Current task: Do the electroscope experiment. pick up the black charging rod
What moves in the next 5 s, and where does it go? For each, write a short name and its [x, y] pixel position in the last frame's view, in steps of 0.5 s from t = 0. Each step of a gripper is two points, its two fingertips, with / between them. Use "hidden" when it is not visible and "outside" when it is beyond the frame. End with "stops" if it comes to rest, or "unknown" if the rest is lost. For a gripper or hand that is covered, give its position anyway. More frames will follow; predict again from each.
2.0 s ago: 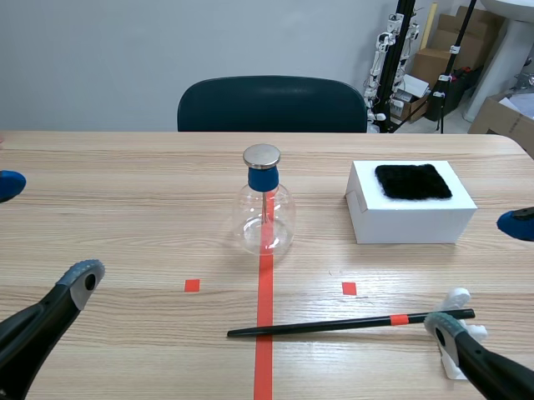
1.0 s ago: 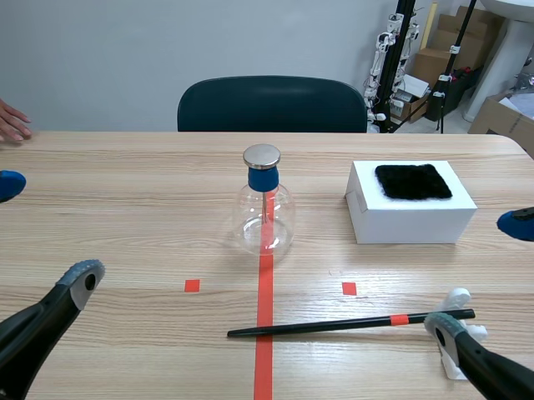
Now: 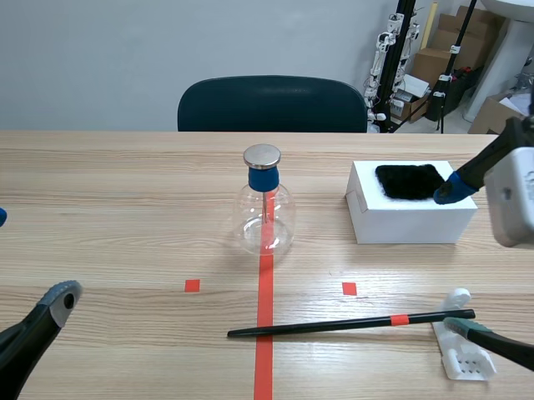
robot's left gripper: [3, 221]/[69, 282] [25, 240]/[78, 294] [42, 230]/[91, 284] [43, 233]/[89, 281] [32, 242]/[76, 289] [44, 251]/[85, 302] stops
robot's right gripper: [449, 314]/[441, 202] [425, 347]/[411, 249] [411, 366]/[389, 281] [400, 344]/[388, 271] [404, 366]/[387, 290] [402, 356]/[385, 281] [403, 363]/[384, 287] [404, 365]/[384, 289] [400, 355]/[388, 305] [403, 353]/[390, 305] [403, 335]/[398, 317]

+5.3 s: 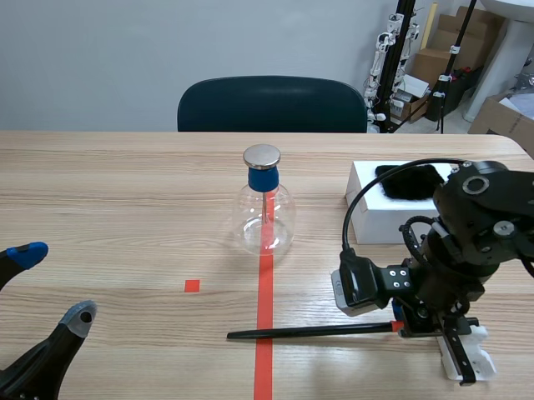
black rod with red tape band: [352, 329] [355, 330] [355, 299] [355, 251] [354, 204] [352, 179] [347, 210] [350, 222] [357, 220] [357, 220] [349, 221]
robot's right gripper: [402, 331]/[400, 322] [404, 330]/[402, 321] [406, 300]/[404, 291] [403, 254]/[402, 244] [430, 202]/[432, 191] [433, 180]/[439, 168] [446, 223]/[455, 211] [457, 222]/[466, 209] [463, 221]/[473, 208] [463, 221]/[472, 208] [457, 219]/[467, 206]

